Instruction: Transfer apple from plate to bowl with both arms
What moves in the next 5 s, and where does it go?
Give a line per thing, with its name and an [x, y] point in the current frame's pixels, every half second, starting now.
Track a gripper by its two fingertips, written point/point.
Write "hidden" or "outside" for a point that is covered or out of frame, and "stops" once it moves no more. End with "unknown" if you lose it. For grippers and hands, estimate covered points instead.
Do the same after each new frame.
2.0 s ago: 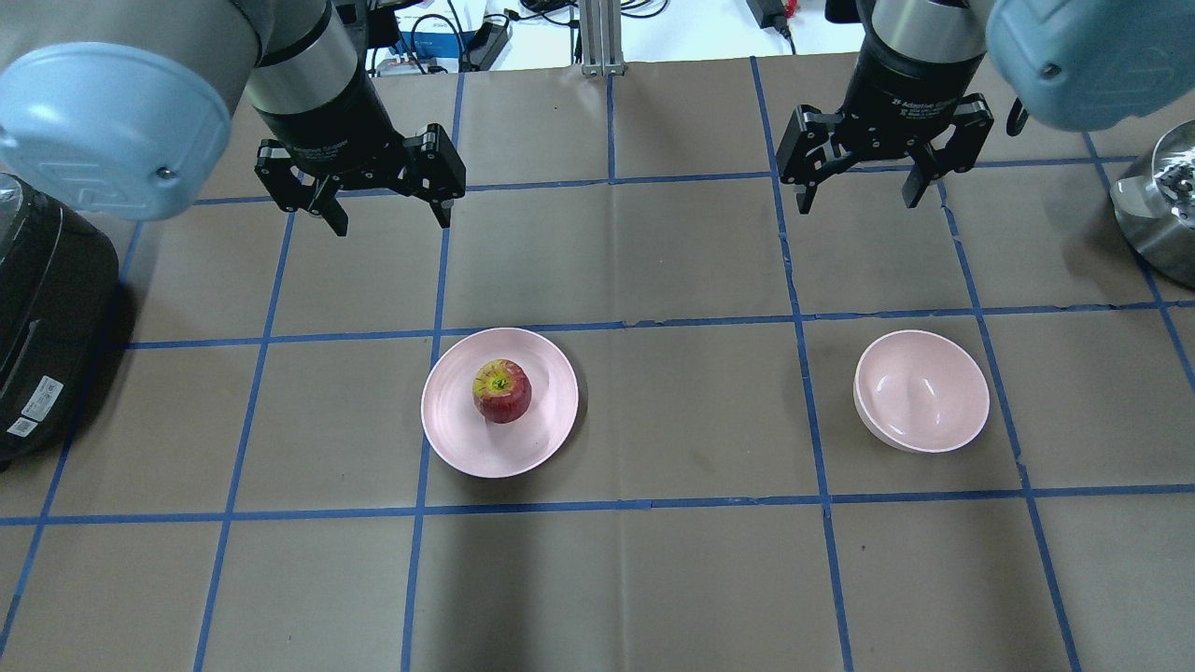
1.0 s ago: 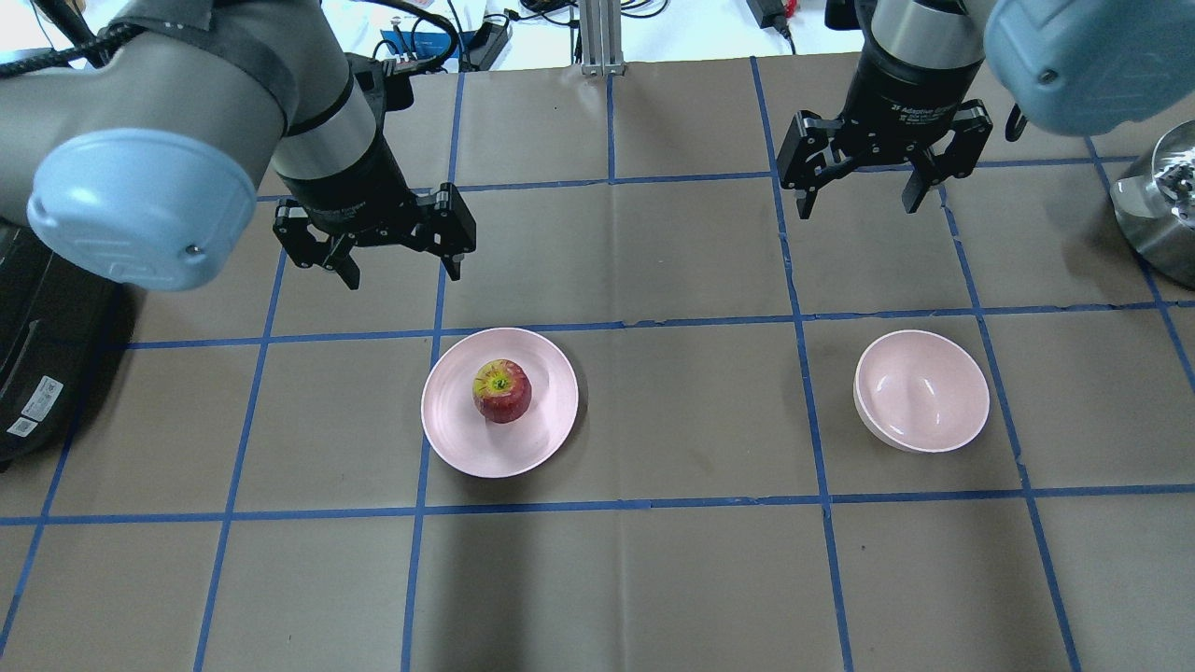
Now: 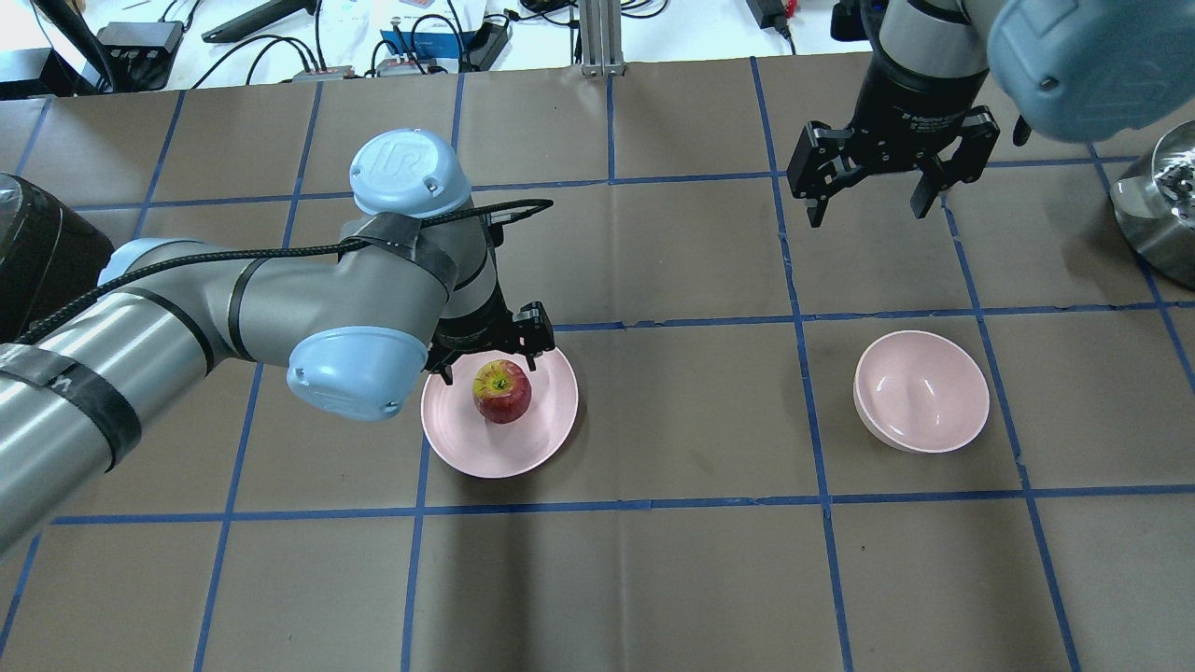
red apple: [500, 392] [500, 392] [500, 392] [500, 392] [498, 385] [490, 367] [487, 350] [515, 339] [555, 333] [658, 349] [695, 363]
pink bowl: [921, 392] [921, 392] [921, 392] [916, 386] [881, 375] [803, 363] [733, 354] [730, 362] stops
robot's left gripper: [452, 377]/[528, 364] [461, 384]/[534, 375] [463, 382]/[534, 376] [466, 389]/[536, 383] [470, 390]/[534, 385] [473, 374]/[523, 370] [453, 342]/[508, 338] [452, 302]/[512, 298] [516, 330]/[577, 322] [634, 351]/[688, 333] [719, 372]/[767, 351]
robot's right gripper: [820, 217]/[915, 211] [914, 289]/[998, 284] [934, 347]/[1007, 343] [937, 380]/[991, 377] [949, 370]/[955, 370] [848, 343]/[852, 343] [792, 359]/[795, 360] [776, 368]/[789, 369] [776, 286]/[846, 292] [878, 224]/[969, 233] [904, 207]/[1000, 215]

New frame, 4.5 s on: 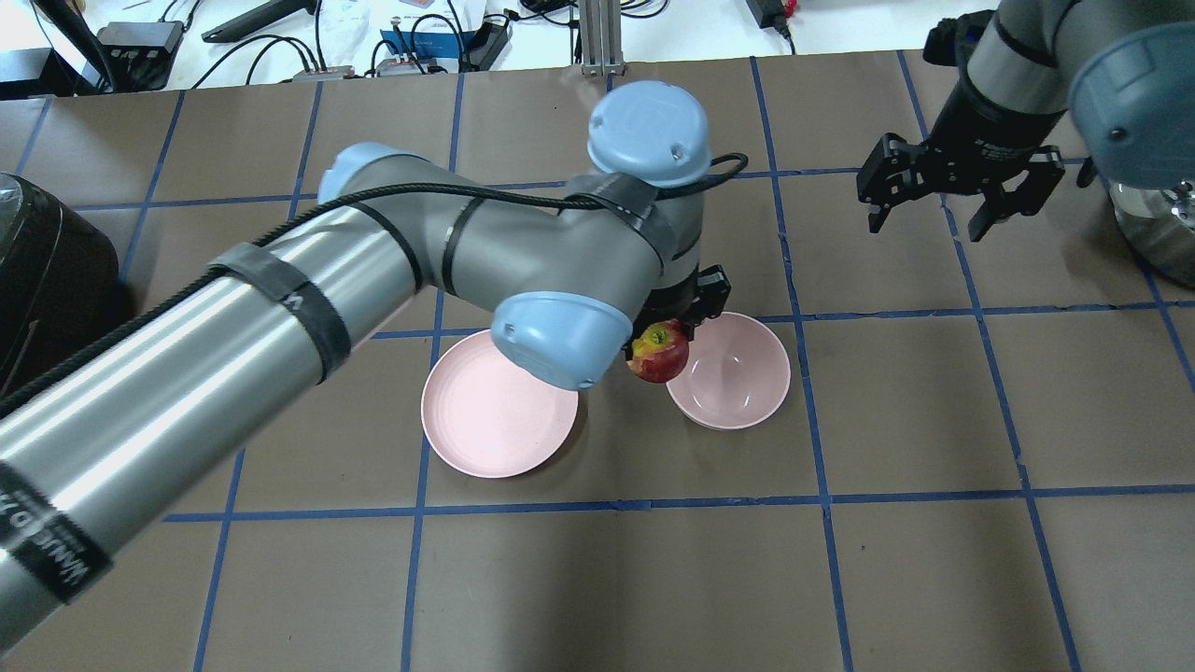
red apple: [657, 349] [694, 362] [731, 376] [748, 382] [735, 380] [726, 379] [733, 379] stops
robot's left gripper: [630, 350]/[684, 333] [718, 371]/[766, 350] [726, 379]/[776, 358] [722, 384]/[773, 364] [706, 382]/[776, 357] [645, 355]/[724, 332] [542, 316]/[632, 299] [428, 257]/[523, 248] [389, 245]/[484, 239] stops
robot's right gripper: [876, 224]/[967, 234] [904, 207]/[1000, 216] [906, 195]/[1004, 203] [909, 193]/[1007, 201] [907, 196]/[1005, 204] [905, 200]/[1002, 208] [903, 204]/[999, 212] [902, 204]/[999, 213] [902, 205]/[999, 213] [894, 221]/[989, 229] [845, 247]/[934, 252]

